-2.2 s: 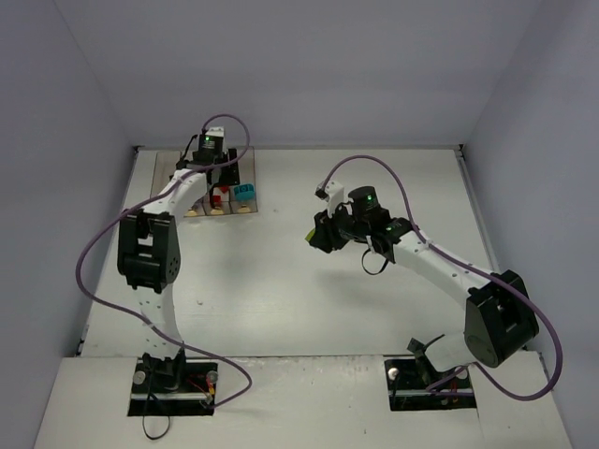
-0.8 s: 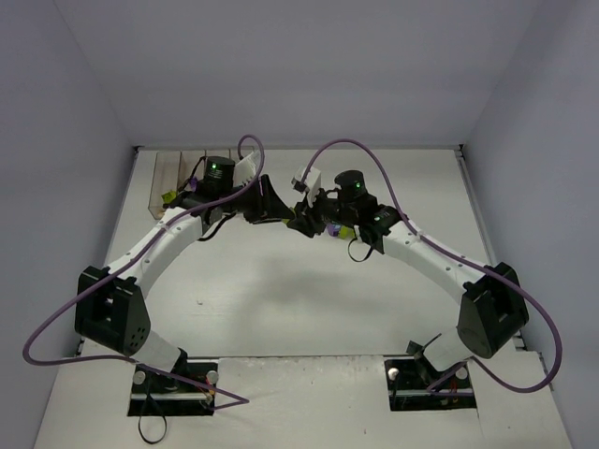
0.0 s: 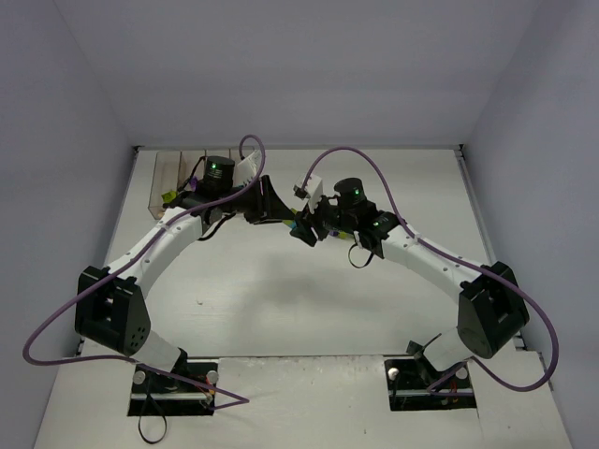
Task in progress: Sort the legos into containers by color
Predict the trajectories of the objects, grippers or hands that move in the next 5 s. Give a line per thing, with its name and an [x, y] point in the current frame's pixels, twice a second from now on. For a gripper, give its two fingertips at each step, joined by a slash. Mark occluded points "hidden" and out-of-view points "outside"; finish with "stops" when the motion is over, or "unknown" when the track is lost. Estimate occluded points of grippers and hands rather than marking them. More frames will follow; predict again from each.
small lime green brick: [289, 218] [289, 220] [290, 216] [289, 215] [279, 208] [219, 185] [157, 187] [153, 190] [164, 194] [164, 195] hidden
small teal brick: [294, 224] [294, 225] hidden [295, 221] [297, 225] [310, 243] [312, 239] [312, 237] [305, 230] [284, 210] [255, 181]
robot's left gripper: [290, 218]/[294, 217] [290, 220]/[294, 219] [290, 217]/[294, 216] [289, 216]/[294, 214] [283, 213]/[287, 211] [215, 181]/[221, 178] [148, 190]/[154, 186] [152, 189]/[158, 186] [160, 193]/[169, 188] [156, 183]/[175, 173] [180, 208]/[203, 198]
robot's right gripper: [290, 232]/[297, 220] [289, 228]/[296, 216] [290, 225]/[295, 216] [291, 224]/[295, 217] [294, 227]/[298, 220] [308, 245]/[313, 239] [311, 243]/[316, 236] [309, 240]/[314, 234] [302, 234]/[306, 228] [277, 209]/[282, 203] [249, 181]/[253, 175]

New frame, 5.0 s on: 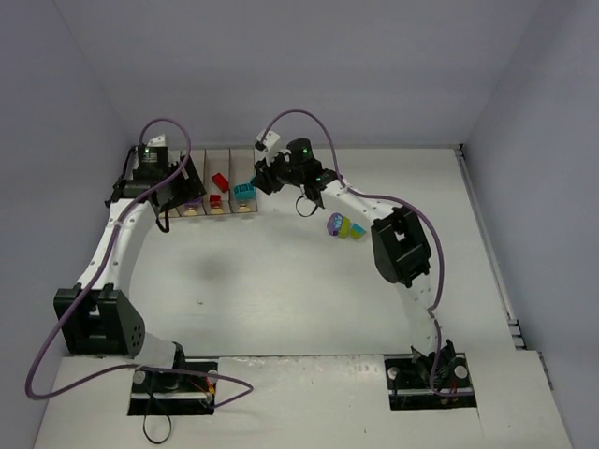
small teal brick: [256, 181] [244, 185] [242, 178] stops
robot's left gripper: [180, 201]/[203, 192] [176, 227]/[201, 217] [183, 235]/[207, 227] [194, 236]/[218, 230] [214, 237]/[237, 234] [219, 238]/[242, 236] [222, 238]/[245, 236] [225, 240]/[248, 237] stops
robot's right gripper: [251, 182]/[255, 176] [239, 179]/[245, 173] [239, 183]/[252, 170] [315, 168]/[334, 163] [372, 212]/[390, 216] [376, 215]/[393, 221] [371, 216]/[387, 222] [351, 214]/[367, 221] [356, 221]/[366, 226] stops

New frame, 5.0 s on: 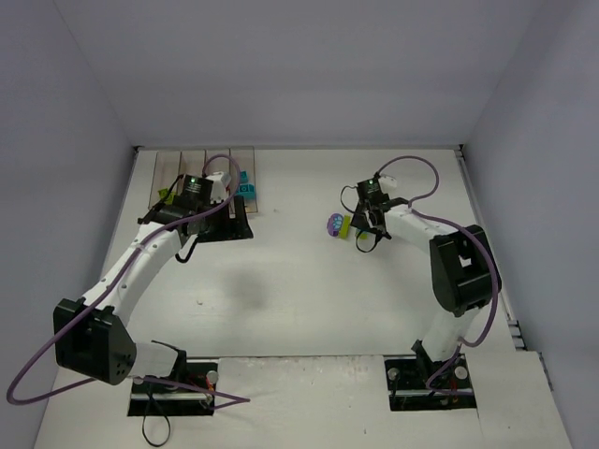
long teal brick: [362, 227] [327, 183] [301, 189] [295, 174] [291, 168] [291, 167] [291, 167] [291, 172] [307, 156] [313, 168] [322, 190]
small lime green brick: [361, 234] [327, 198] [303, 202] [297, 189] [295, 183] [294, 181] [294, 181] [296, 186] [292, 208] hidden hidden
robot's left gripper: [229, 238]/[252, 236] [254, 224]/[273, 221] [271, 205]/[285, 203] [279, 188]/[289, 189] [287, 175]/[295, 179] [290, 178]/[298, 181] [297, 177]/[300, 178] [297, 183]/[300, 185] [292, 208]/[295, 209] [205, 177]/[212, 174] [159, 178]/[165, 175]
robot's right gripper: [357, 224]/[365, 227] [323, 188]/[329, 188] [300, 194]/[302, 192] [294, 180]/[295, 176] [291, 173]/[291, 169] [290, 172]/[290, 168] [291, 171]/[290, 168] [293, 175]/[292, 172] [308, 161]/[308, 156] [313, 173]/[315, 169] [323, 197]/[326, 193]

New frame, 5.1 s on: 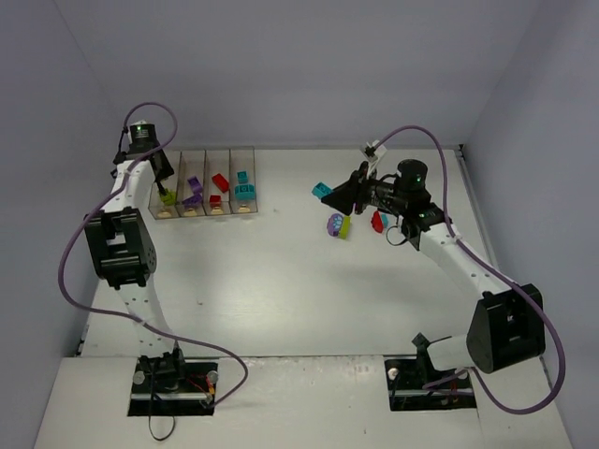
long teal brick: [323, 193] [325, 198] [310, 202] [305, 197] [305, 194] [289, 184] [264, 174] [245, 172] [239, 171] stops
robot's left gripper: [159, 178]/[166, 175] [157, 173]/[174, 167] [221, 169]/[238, 160] [281, 191]/[296, 182] [297, 194]/[304, 190] [296, 189]/[299, 187] [237, 146]/[241, 146] [235, 159]/[245, 159] [230, 162]/[249, 161] [241, 185]/[261, 184] [240, 211]/[260, 211]
robot's right gripper: [323, 198]/[327, 194] [324, 205]/[328, 201] [310, 208]/[313, 203] [304, 203]/[308, 198] [302, 199]/[306, 194] [299, 202]/[312, 189] [318, 214]/[337, 204] [330, 222]/[351, 214] [337, 227]/[355, 227] [335, 217]/[355, 221] [327, 216]/[347, 221]

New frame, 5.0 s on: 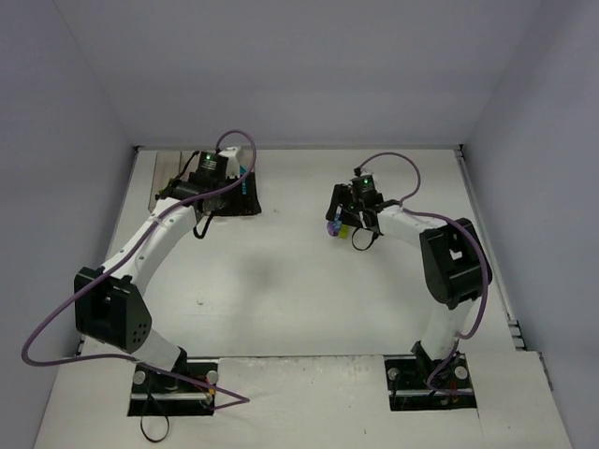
rounded purple patterned brick: [335, 224] [335, 224] hidden [312, 211] [311, 212] [310, 212] [306, 215] [294, 217] [289, 223] stops
long lime green brick: [344, 226] [344, 226] hidden [321, 207] [320, 207] [318, 208] [313, 208] [302, 210] [301, 220] [301, 224] [303, 226]
robot's left gripper: [240, 211]/[259, 210] [242, 217]/[262, 216] [258, 218]/[275, 216] [288, 206]/[300, 204] [302, 213]/[313, 213] [306, 214]/[316, 214] [310, 213]/[313, 214] [295, 211]/[299, 214] [292, 215]/[295, 220] [291, 220]/[291, 228] [295, 222]/[295, 229]
robot's right gripper: [327, 216]/[348, 221] [327, 223]/[345, 227] [319, 226]/[335, 224] [310, 219]/[322, 207] [307, 224]/[318, 211] [305, 223]/[316, 210] [304, 224]/[316, 209] [310, 214]/[317, 208] [310, 204]/[318, 196] [309, 218]/[313, 196] [299, 235]/[299, 213]

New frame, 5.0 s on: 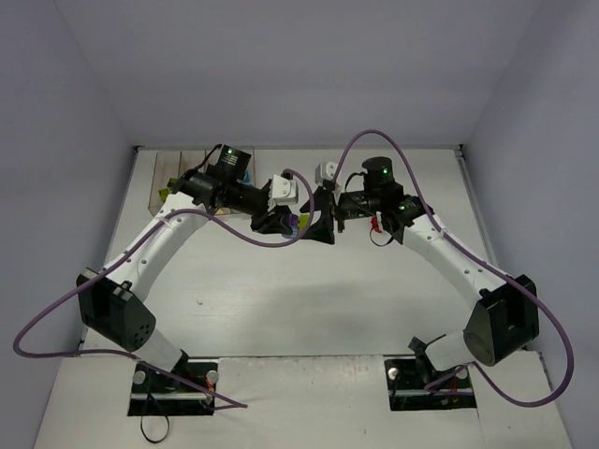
rounded purple patterned brick: [291, 225] [291, 225] [276, 221] [258, 207] hidden hidden [195, 164] [195, 164] hidden [195, 164] [195, 164]
long lime green brick: [303, 225] [303, 226] [319, 229] [327, 234] [328, 240] [328, 244] [328, 244] [322, 231] [308, 214] [299, 219] [298, 221]
robot's left gripper: [295, 222]/[295, 229] [295, 221]/[295, 228] [277, 216]/[278, 223] [236, 179]/[241, 182] [197, 152]/[204, 153] [191, 148]/[197, 148] [186, 154]/[200, 155] [209, 155]/[226, 156] [270, 192]/[278, 205] [292, 210]/[295, 227] [300, 217]/[301, 233]
robot's right gripper: [299, 234]/[299, 213] [299, 227]/[300, 219] [320, 230]/[322, 222] [324, 236]/[327, 229] [324, 241]/[327, 234] [324, 244]/[328, 237] [324, 243]/[328, 237] [319, 229]/[322, 223] [304, 212]/[306, 206] [297, 221]/[297, 214] [296, 223]/[295, 217]

